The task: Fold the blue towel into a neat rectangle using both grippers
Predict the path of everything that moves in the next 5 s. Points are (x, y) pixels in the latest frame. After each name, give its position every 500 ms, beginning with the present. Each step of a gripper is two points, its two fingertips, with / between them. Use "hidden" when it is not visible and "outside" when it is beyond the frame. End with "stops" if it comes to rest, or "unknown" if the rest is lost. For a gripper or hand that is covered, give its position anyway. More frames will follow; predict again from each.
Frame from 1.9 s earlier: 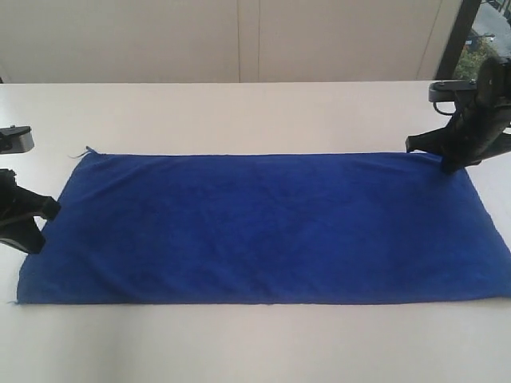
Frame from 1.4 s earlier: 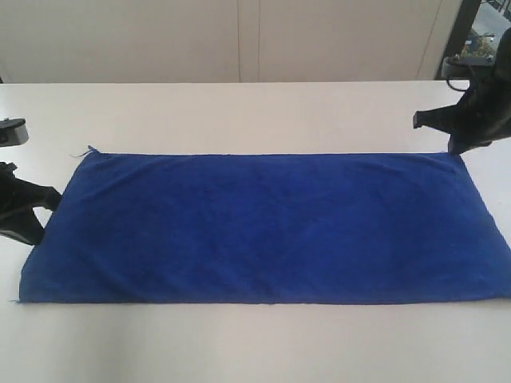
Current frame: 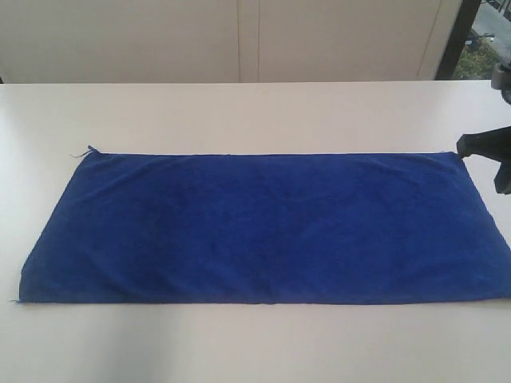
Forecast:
blue towel: (270, 229) (270, 229) (270, 229) (281, 228) (308, 227) (294, 219) (261, 215) (228, 213) (209, 221) (196, 230) (195, 230)
right gripper: (498, 192)/(502, 191) (496, 209)/(501, 208) (481, 211)/(492, 212) (472, 215)/(490, 217) outside (454, 101)/(459, 100) (382, 80)/(387, 80) (280, 65)/(285, 64) (180, 120)/(186, 120) (100, 199)/(108, 198) (107, 193)/(125, 190)

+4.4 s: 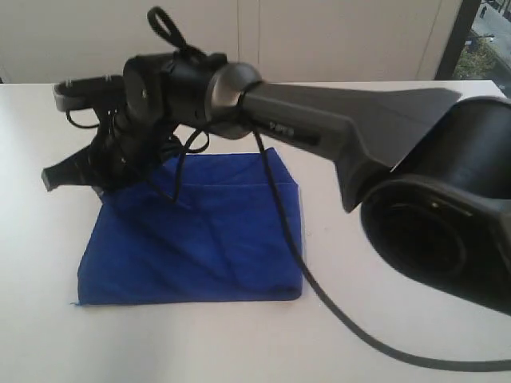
blue towel: (196, 231) (195, 230) (195, 230) (201, 226) (233, 222) (274, 230) (285, 239) (282, 239) (276, 236) (262, 226) (259, 215)
right gripper: (103, 198)/(109, 197) (86, 204)/(105, 201) (192, 148)/(203, 145) (263, 155)/(270, 154) (316, 182)/(322, 181) (367, 201)/(373, 200) (309, 210)/(314, 209) (208, 231)/(213, 229) (196, 232)/(201, 230) (182, 206)/(188, 205) (185, 173)/(192, 173)

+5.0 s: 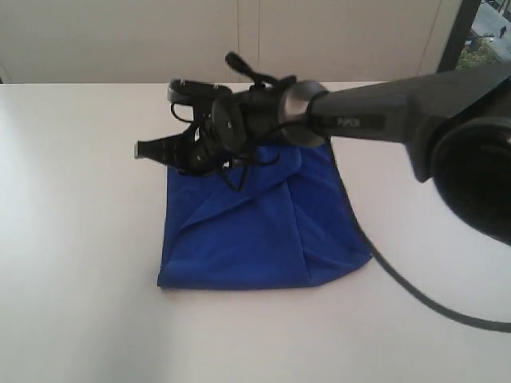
blue towel: (259, 215) (259, 215) (259, 215) (261, 215) (264, 213) (266, 212) stops
right gripper: (185, 173)/(192, 173) (270, 148)/(275, 146) (316, 140)/(323, 140) (325, 159)/(331, 158) (317, 152)/(327, 154) (304, 139)/(320, 144) (283, 153)/(307, 158) (284, 163)/(295, 165) (283, 149)/(303, 151) (287, 167)/(300, 170) (286, 144)/(293, 145)

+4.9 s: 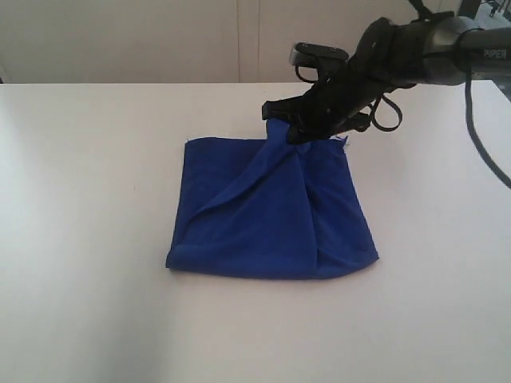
right gripper: (289, 143)/(295, 144) (274, 151)/(288, 150) (260, 159)/(280, 157) (261, 169)/(285, 166) (269, 176)/(282, 176) (268, 174)/(282, 177) (271, 188)/(287, 192) (268, 179)/(274, 180) (272, 169)/(281, 171) (270, 177)/(285, 179) (271, 178)/(279, 179)

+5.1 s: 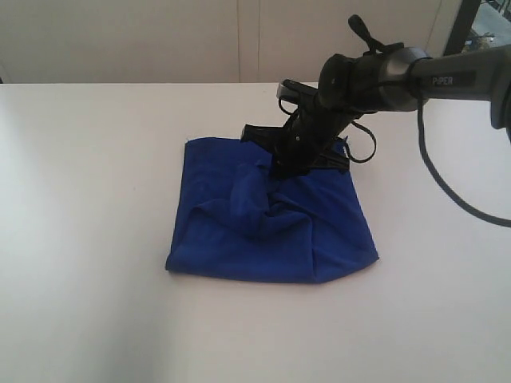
right gripper: (271, 178)/(277, 179) (268, 176)/(284, 180) (271, 162)/(282, 165) (273, 153)/(279, 154) (266, 200)/(272, 201) (229, 204)/(246, 204) (240, 166)/(258, 167) (275, 163)/(290, 162) (262, 187)/(269, 192) (261, 163)/(266, 167) (269, 175)/(275, 179)

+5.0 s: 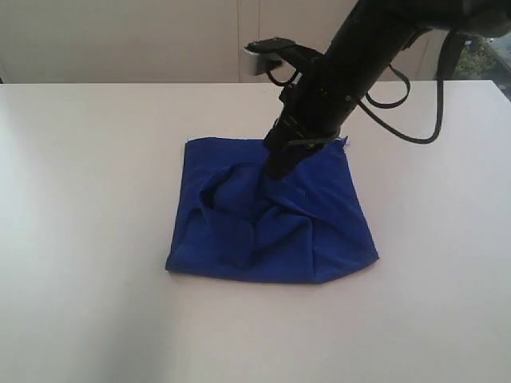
left gripper: outside outside outside outside outside outside outside outside outside (6, 215)/(6, 200) (75, 208)/(77, 195)
right gripper: (269, 175)/(275, 179) (261, 182)/(267, 189) (256, 172)/(262, 178) (292, 170)/(308, 176) (280, 191)/(298, 201) (272, 192)/(291, 203) (273, 197)/(286, 205) (270, 193)/(275, 199) (263, 187)/(268, 194) stops

